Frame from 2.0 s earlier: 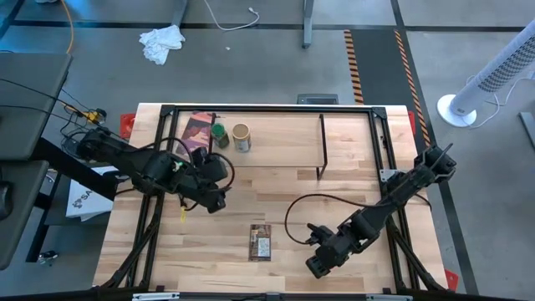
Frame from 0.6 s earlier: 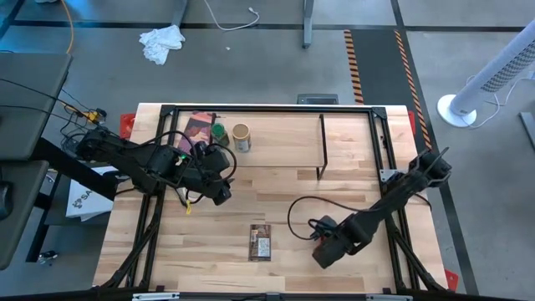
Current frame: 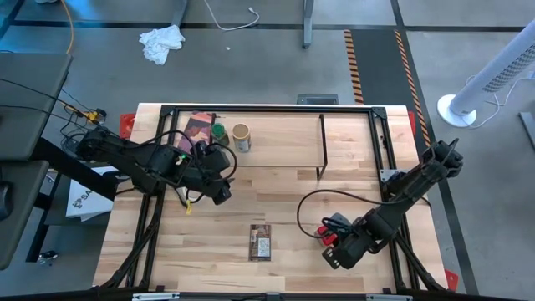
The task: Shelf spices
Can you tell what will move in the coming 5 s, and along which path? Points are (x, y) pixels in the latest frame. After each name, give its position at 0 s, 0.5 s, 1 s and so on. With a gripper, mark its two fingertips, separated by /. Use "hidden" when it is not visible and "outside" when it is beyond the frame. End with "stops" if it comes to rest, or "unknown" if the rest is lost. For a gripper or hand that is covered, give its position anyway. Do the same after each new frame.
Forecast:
red-lidded spice jar: (324, 236) (324, 236) (324, 234) hidden hidden hidden hidden (314, 143) (313, 143) stops
robot's left gripper: (225, 161)/(234, 178) (225, 159)/(234, 176) (225, 159)/(234, 176) (224, 160)/(234, 176) (224, 160)/(234, 176) (225, 154)/(234, 172) (195, 105)/(204, 123) (178, 95)/(183, 115) (179, 103)/(183, 123) stops
robot's right gripper: (335, 248)/(335, 248) (337, 244)/(341, 240) (326, 241)/(343, 230) (316, 236)/(334, 226) (318, 239)/(336, 229) (323, 237)/(333, 232) (301, 213)/(310, 208) (305, 148)/(316, 146) (307, 138)/(320, 136) (301, 132)/(315, 130) (314, 116)/(325, 111)

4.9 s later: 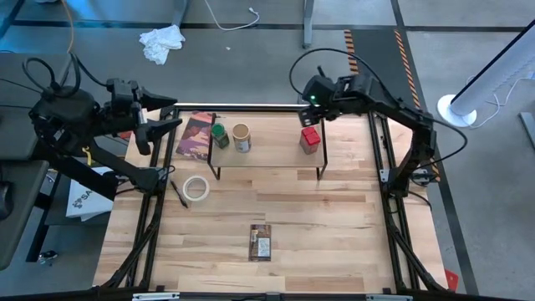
red-lidded spice jar: (310, 140) (310, 140) (298, 140) (286, 140) (281, 140) (271, 140) (263, 140) stops
robot's left gripper: (178, 101)/(183, 120) (178, 101)/(185, 119) (177, 99)/(185, 116) (179, 99)/(186, 117) (179, 100)/(186, 117) (179, 100)/(186, 118) (179, 101)/(186, 117) (189, 123)/(191, 141) (208, 215)/(205, 234) (216, 229)/(214, 245) (235, 240)/(235, 240)
robot's right gripper: (309, 117)/(322, 112) (323, 129)/(323, 129) (320, 140)/(320, 140) (290, 138)/(290, 138) (298, 140)/(298, 140) (282, 139)/(282, 139) (270, 140)/(270, 140) (287, 136)/(287, 136) (294, 176)/(294, 176) (315, 210)/(315, 210) (340, 217)/(340, 217)

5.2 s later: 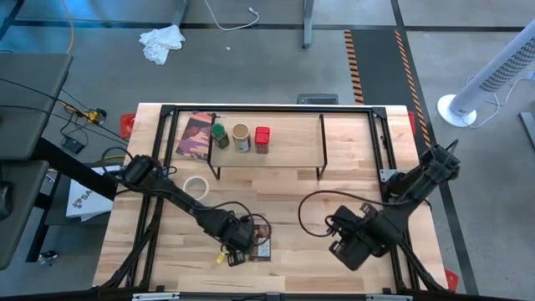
brown spice packet: (260, 242) (260, 242) (283, 226) (297, 217) (297, 217) (297, 217) (297, 217) (296, 218) (293, 219) stops
robot's left gripper: (236, 244)/(236, 244) (242, 243)/(242, 243) (278, 239)/(278, 239) (279, 219)/(279, 219) (274, 216)/(274, 216) (272, 221)/(272, 221) (268, 229)/(268, 229) (269, 234)/(269, 234) (269, 234)/(269, 234) (266, 218)/(266, 218) (271, 219)/(271, 219)
robot's right gripper: (342, 230)/(342, 230) (350, 241)/(350, 241) (354, 242)/(354, 242) (348, 236)/(348, 236) (316, 223)/(328, 218) (301, 209)/(315, 206) (301, 209)/(315, 207) (301, 214)/(311, 213) (307, 215)/(308, 215) (307, 210)/(307, 210) (311, 214)/(311, 214)

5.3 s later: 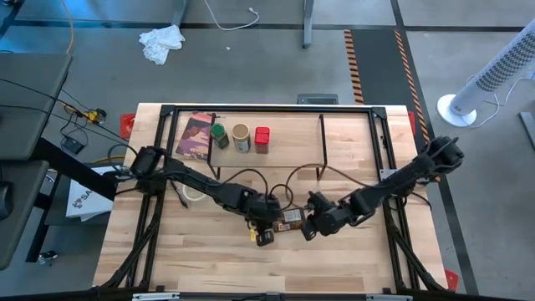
brown spice packet: (288, 220) (293, 219) (297, 218) (300, 217) (300, 217) (300, 217) (300, 216) (299, 212) (298, 207) (283, 180) (286, 175)
robot's left gripper: (272, 227)/(272, 227) (271, 222)/(271, 222) (281, 226)/(281, 226) (283, 224)/(283, 224) (260, 177)/(260, 177) (241, 143)/(241, 143) (242, 141)/(242, 141) (247, 139)/(247, 139) (251, 138)/(251, 138) (277, 167)/(278, 169) (278, 159)/(282, 169)
robot's right gripper: (302, 223)/(303, 223) (302, 226)/(305, 224) (307, 221)/(310, 218) (305, 220)/(308, 210) (310, 227)/(308, 211) (311, 214)/(311, 199) (310, 215)/(309, 200) (312, 213)/(312, 211) (308, 200)/(308, 199) (297, 172)/(297, 172) (299, 165)/(299, 165)

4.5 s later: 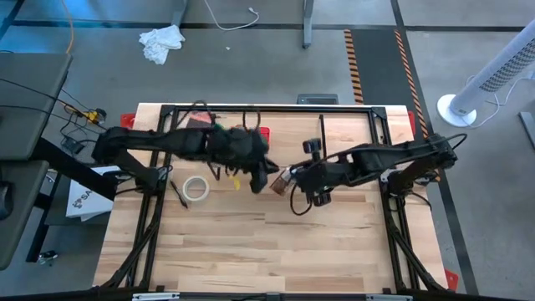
brown spice packet: (283, 180) (286, 175) (282, 167) (278, 160) (274, 152) (270, 137) (270, 129) (269, 126) (271, 138) (270, 127) (263, 125)
robot's left gripper: (277, 167)/(278, 169) (278, 159)/(282, 169) (282, 166)/(288, 176) (284, 171)/(285, 172) (274, 159)/(274, 161) (259, 119)/(259, 121) (263, 138)/(264, 140) (275, 134)/(276, 135) (271, 136)/(272, 137) (269, 136)/(269, 138) (266, 124)/(266, 126)
robot's right gripper: (297, 172)/(297, 172) (299, 165)/(299, 165) (296, 164)/(296, 164) (296, 160)/(295, 157) (299, 142)/(304, 131) (280, 144)/(283, 132) (281, 123)/(283, 117) (276, 134)/(276, 134) (276, 129)/(276, 129) (317, 99)/(318, 97) (281, 117)/(287, 103)

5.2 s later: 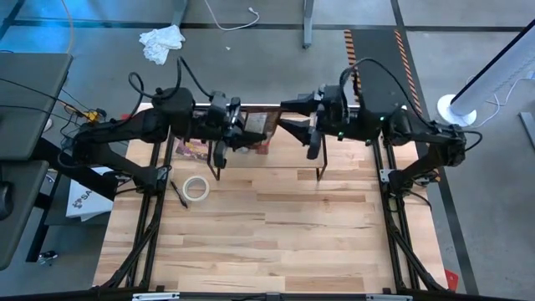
brown spice packet: (261, 127) (268, 130) (291, 108) (303, 106) (294, 121) (284, 133) (281, 135) (278, 137) stops
robot's left gripper: (267, 134)/(266, 136) (278, 136)/(278, 138) (257, 109)/(258, 116) (210, 84)/(216, 92) (210, 90)/(216, 99) (211, 96)/(216, 104) (211, 98)/(216, 105) (209, 98)/(213, 106) (197, 93)/(201, 101) stops
robot's right gripper: (277, 120)/(281, 105) (278, 123)/(279, 112) (295, 101)/(295, 101) (312, 102)/(312, 102) (291, 124)/(291, 124) (287, 130)/(287, 130) (291, 133)/(291, 133) (282, 136)/(282, 136) (282, 136)/(282, 136) (280, 137)/(283, 137) (277, 139)/(284, 139)

